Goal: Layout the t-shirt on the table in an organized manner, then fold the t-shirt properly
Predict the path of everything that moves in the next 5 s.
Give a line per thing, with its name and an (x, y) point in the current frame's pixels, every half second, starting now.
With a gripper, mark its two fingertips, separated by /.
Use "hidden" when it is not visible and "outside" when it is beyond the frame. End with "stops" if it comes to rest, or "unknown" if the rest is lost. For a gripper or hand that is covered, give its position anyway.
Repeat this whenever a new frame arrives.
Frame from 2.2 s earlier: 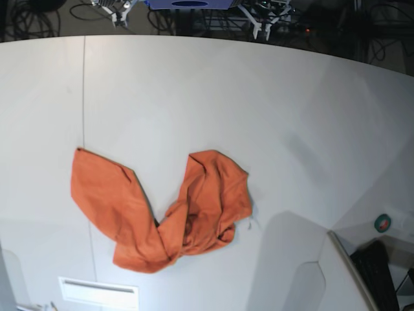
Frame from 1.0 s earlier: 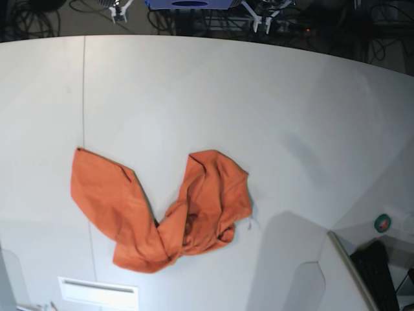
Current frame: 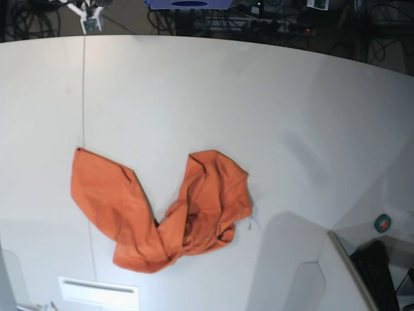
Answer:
orange t-shirt: (162, 211) (162, 211) (162, 211) (162, 211) (166, 203) (180, 198) (197, 198) (174, 217) (147, 234) (146, 230) (145, 226)
robot's left gripper: (297, 7)/(297, 7) (304, 58)/(304, 58) (355, 83)/(337, 93) (356, 86)/(337, 96) (375, 91)/(358, 103) (392, 80)/(377, 94) (393, 74)/(379, 87) (386, 74)/(372, 88) (382, 72)/(368, 86) (356, 88)/(343, 99) (347, 101)/(347, 101)
robot's right gripper: (103, 12)/(103, 12) (163, 109)/(163, 109) (228, 146)/(210, 159) (234, 159)/(220, 173) (222, 156)/(222, 157) (281, 161)/(280, 162) (226, 263)/(225, 264) outside (87, 276)/(74, 277) (169, 177)/(157, 182) (194, 153)/(193, 153)

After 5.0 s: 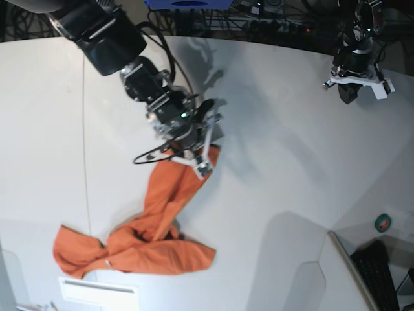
orange t-shirt: (145, 226) (179, 174) (193, 153) (193, 153) (193, 153) (193, 153) (192, 153) (190, 154) (188, 159) (183, 157) (169, 143)
robot's left gripper: (347, 101)/(347, 101) (330, 97)/(330, 97) (283, 83)/(283, 83) (266, 83)/(266, 83) (269, 86)/(269, 86) (269, 85)/(269, 85) (273, 84)/(273, 84) (275, 85)/(275, 85) (281, 112)/(280, 112) (331, 128)/(331, 128) (357, 124)/(357, 124)
robot's right gripper: (194, 153)/(193, 153) (196, 181)/(195, 181) (213, 181)/(198, 189) (221, 179)/(207, 188) (251, 144)/(240, 163) (234, 156)/(225, 176) (233, 147)/(226, 162) (222, 163)/(221, 164) (158, 229)/(158, 230) (68, 209)/(67, 209) (66, 132)/(65, 132)

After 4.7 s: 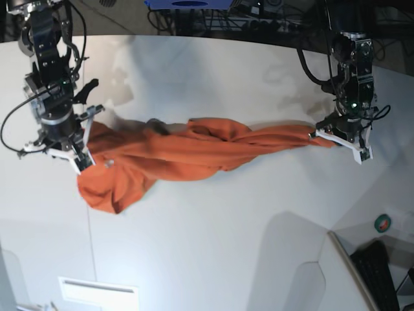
orange t-shirt: (179, 155) (162, 135) (158, 132) (157, 131) (157, 130) (157, 131) (157, 131) (156, 131) (155, 131) (156, 131) (153, 145)
robot's left gripper: (339, 140)/(339, 140) (368, 108)/(368, 108) (346, 122)/(346, 122) (336, 123)/(311, 127) (306, 124)/(283, 116) (306, 124)/(284, 114) (284, 118)/(279, 115) (278, 115)/(277, 115) (280, 117)/(279, 116) (283, 117)/(282, 116) (283, 121)/(282, 121)
robot's right gripper: (71, 162)/(70, 163) (50, 126)/(49, 127) (54, 121)/(53, 121) (57, 116)/(56, 116) (62, 115)/(61, 115) (64, 116)/(63, 116) (62, 116)/(61, 117) (67, 127)/(40, 128) (82, 100)/(65, 97) (86, 96)/(71, 91) (85, 95)/(84, 95)

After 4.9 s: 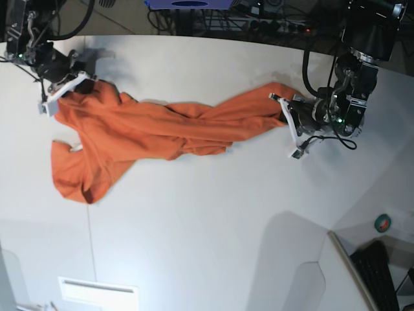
orange t-shirt: (157, 131) (140, 199) (123, 268) (156, 241) (174, 182) (181, 153) (179, 186) (178, 239) (181, 243) (184, 234) (182, 231)
robot's left gripper: (283, 117)/(282, 117) (301, 210)/(300, 209) outside (276, 259)/(275, 259) (276, 112)/(275, 112) (293, 104)/(292, 103) (302, 180)/(301, 179) (293, 298)/(292, 298) (317, 263)/(276, 274) (317, 170)/(316, 170) (327, 149)/(327, 149)
robot's right gripper: (86, 94)/(86, 93) (59, 183)/(58, 183) outside (43, 238)/(42, 238) (82, 107)/(81, 107) (81, 89)/(80, 89) (52, 184)/(52, 184) outside (82, 251)/(63, 251) (83, 201)/(73, 200) (88, 196)/(88, 196)

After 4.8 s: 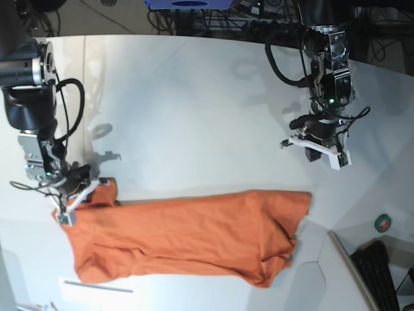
orange t-shirt: (184, 233) (178, 227) (172, 221) (163, 202) (153, 171) (153, 170) (161, 164) (179, 148) stops
robot's left gripper: (313, 158)/(312, 159) (326, 149)/(326, 149) (332, 151)/(332, 151) (331, 153)/(331, 153) (329, 159)/(328, 159) (302, 170)/(281, 188) (316, 165)/(315, 166) (300, 172)/(299, 172) (304, 154)/(278, 179) (331, 143)/(314, 157) (316, 150)/(299, 163)
robot's right gripper: (87, 201)/(87, 201) (98, 199)/(98, 199) (104, 167)/(104, 167) (97, 112)/(97, 112) (82, 74)/(82, 74) (83, 76)/(83, 76) (83, 76)/(83, 77) (82, 82)/(82, 82) stops

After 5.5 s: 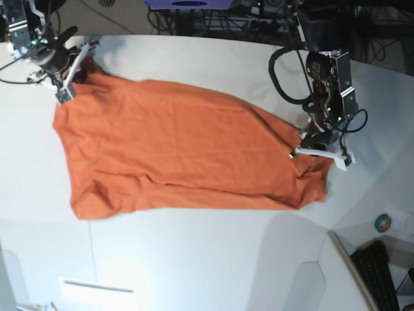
orange t-shirt: (180, 148) (184, 145) (188, 142) (190, 141) (188, 156) (175, 211) (155, 290) (163, 285) (160, 197) (169, 160) (175, 144)
robot's left gripper: (311, 152)/(310, 153) (329, 110)/(328, 111) (330, 105)/(329, 106) (331, 105)/(330, 106) (329, 120)/(328, 121) (297, 277)/(296, 278) outside (294, 304)/(293, 304) (284, 165)/(283, 165) (313, 98)/(312, 99) (313, 103)/(312, 103)
robot's right gripper: (82, 82)/(82, 82) (84, 89)/(84, 89) (65, 89)/(50, 86) (78, 87)/(64, 82) (73, 102)/(73, 102) (35, 243)/(34, 243) outside (36, 282)/(35, 283) (33, 149)/(33, 149) (47, 83)/(46, 83) (47, 96)/(46, 97)

